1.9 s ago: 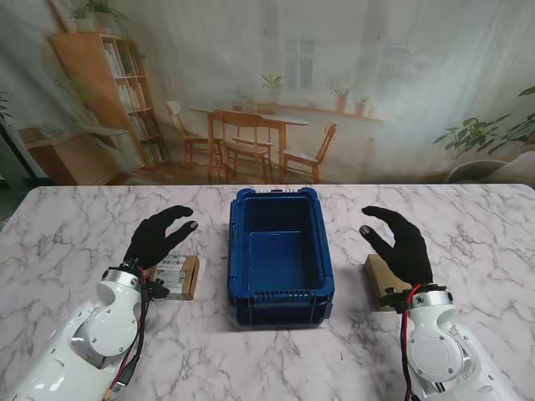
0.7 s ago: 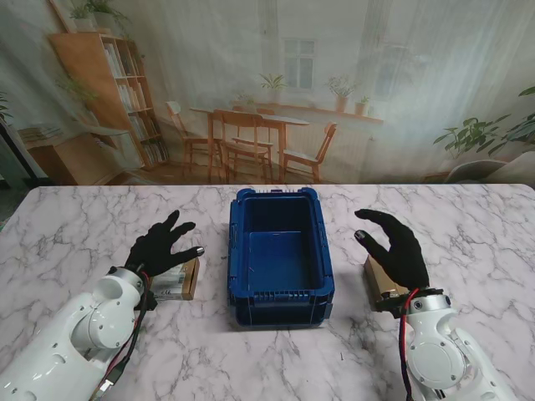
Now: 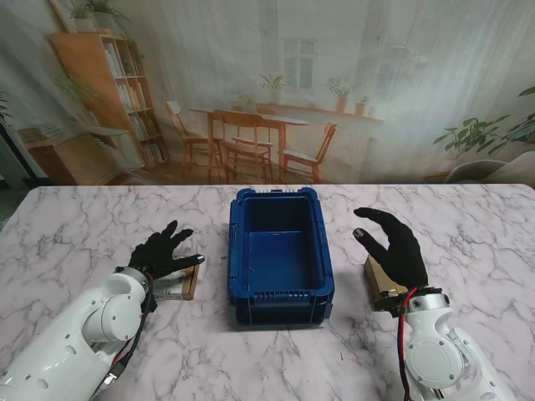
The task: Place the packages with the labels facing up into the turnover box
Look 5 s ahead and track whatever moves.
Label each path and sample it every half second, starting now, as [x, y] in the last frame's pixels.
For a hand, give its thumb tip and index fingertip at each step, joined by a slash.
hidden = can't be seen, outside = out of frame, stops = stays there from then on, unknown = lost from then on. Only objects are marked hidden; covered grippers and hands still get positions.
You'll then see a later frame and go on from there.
small labeled cardboard package: [174, 277] [174, 277] [174, 277] [174, 277] [174, 276] [173, 274] [172, 273] [167, 264] [173, 228] [203, 205] [237, 205]
left hand: [203, 258]/[192, 231] [204, 263]/[192, 239] [206, 269]/[195, 242] [205, 277]/[197, 243] [201, 280]/[197, 241] [200, 279]/[193, 245] [198, 278]/[188, 249] [194, 268]/[183, 241] [200, 232]/[189, 203] [232, 206]/[220, 179] [268, 204]/[253, 178]

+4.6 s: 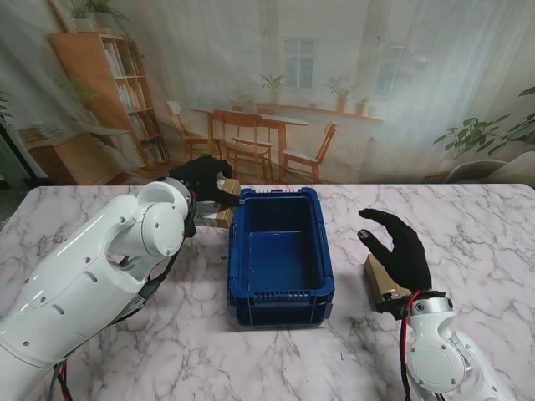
small labeled cardboard package: [212, 201] [246, 206] [257, 211] [269, 215] [277, 214] [280, 214] [280, 215] [279, 251] stops
left hand: [242, 201]/[230, 175] [278, 206]/[261, 179] [290, 209]/[271, 183] [303, 213]/[281, 187] [311, 211]/[289, 185] [314, 210]/[292, 185] [315, 211]/[293, 181] [318, 215]/[296, 185] [301, 197]/[283, 167] [247, 185]/[232, 163] [202, 199]/[189, 183]

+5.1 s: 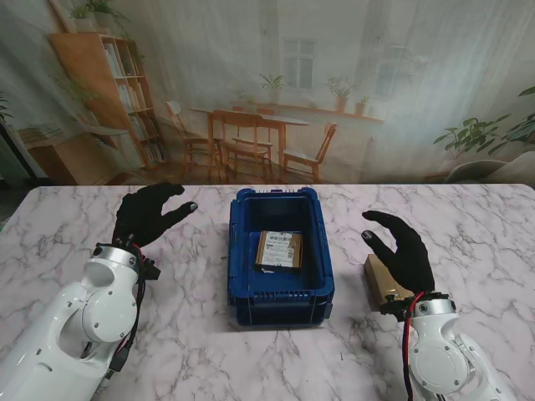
long brown cardboard package: [388, 282] [388, 282] [388, 282] [388, 282] [388, 282] [388, 282] [388, 281] [382, 258] [370, 228] [325, 216] [293, 214]
left hand: [196, 206]/[183, 190] [196, 226]/[185, 216] [195, 234]/[183, 225] [197, 236]/[186, 227] [196, 236]/[185, 227] [197, 236]/[186, 227] [198, 236]/[186, 227] [200, 236]/[189, 223] [208, 211]/[202, 193] [228, 224]/[229, 171] [238, 234]/[248, 172]
right hand: [364, 234]/[363, 214] [360, 238]/[365, 216] [364, 267]/[383, 234] [364, 287]/[401, 251] [363, 288]/[407, 259] [368, 297]/[410, 267] [373, 299]/[408, 267] [367, 277]/[404, 246] [360, 252]/[391, 212] [321, 242]/[344, 199] [292, 238]/[308, 194]

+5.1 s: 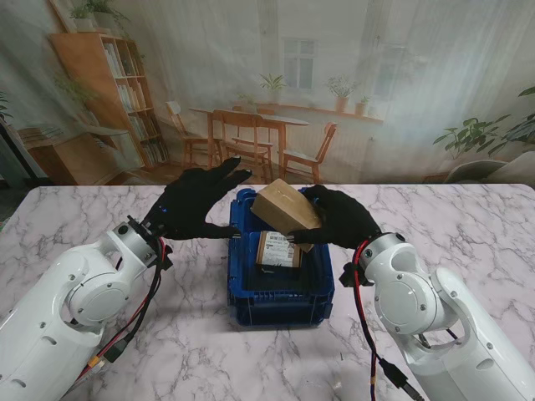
long brown cardboard package: [288, 214] [278, 214] [272, 223] [270, 230] [272, 227] [273, 229] [274, 230] [277, 235] [279, 238] stops
left hand: [240, 235]/[251, 173] [247, 240]/[262, 178] [253, 240]/[274, 178] [257, 238]/[280, 192] [262, 240]/[280, 216] [262, 236]/[284, 206] [262, 236]/[283, 197] [262, 237]/[284, 191] [263, 239]/[283, 194] stops
right hand: [288, 237]/[303, 194] [279, 236]/[293, 194] [274, 244]/[284, 202] [272, 250]/[283, 209] [277, 246]/[286, 205] [278, 246]/[287, 206] [278, 247]/[287, 208] [278, 251]/[288, 212] stops

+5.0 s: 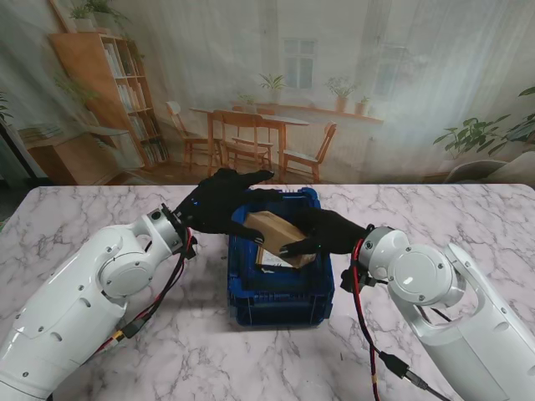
long brown cardboard package: [279, 239] [278, 238] [279, 235] [280, 231] [278, 231] [276, 229] [277, 224] [283, 217] [285, 215] [286, 215] [290, 216]
left hand: [262, 241]/[282, 197] [257, 246]/[279, 197] [257, 248]/[276, 193] [256, 252]/[276, 192] [257, 247]/[274, 197] [259, 240]/[269, 203] [262, 237]/[270, 202] [267, 236]/[272, 199] [270, 235]/[273, 197] [272, 234]/[273, 196] [276, 235]/[275, 197]
right hand: [280, 251]/[290, 215] [280, 245]/[290, 212] [281, 238]/[291, 205] [281, 233]/[289, 209] [280, 234]/[288, 210] [279, 233]/[287, 209] [280, 224]/[287, 206] [287, 213]/[289, 190] [298, 218]/[303, 182] [324, 243]/[333, 185] [316, 247]/[321, 191]

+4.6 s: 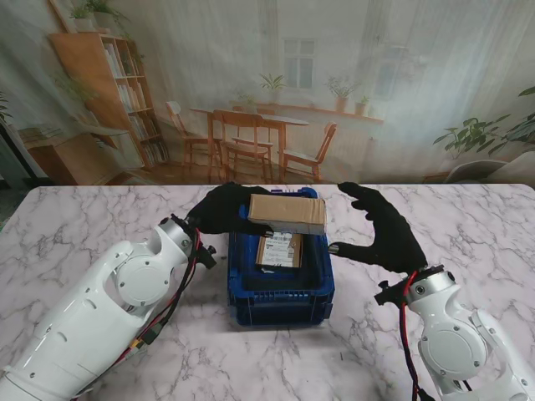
long brown cardboard package: [287, 215] [291, 217] [294, 220] [299, 221] [305, 219] [302, 208] [291, 207] [287, 209] stops
left hand: [273, 234]/[273, 195] [277, 236]/[276, 197] [279, 239]/[277, 199] [271, 233]/[272, 194] [256, 223]/[263, 180] [261, 234]/[268, 167] [268, 235]/[276, 164] [274, 239]/[284, 168] [279, 238]/[289, 172] [283, 237]/[292, 177] [281, 240]/[288, 183]
right hand: [329, 248]/[339, 185] [311, 246]/[315, 193] [304, 243]/[309, 199] [307, 239]/[315, 200] [311, 231]/[324, 197] [305, 213]/[327, 184] [294, 210]/[320, 182] [290, 210]/[316, 184] [288, 211]/[316, 186] stops

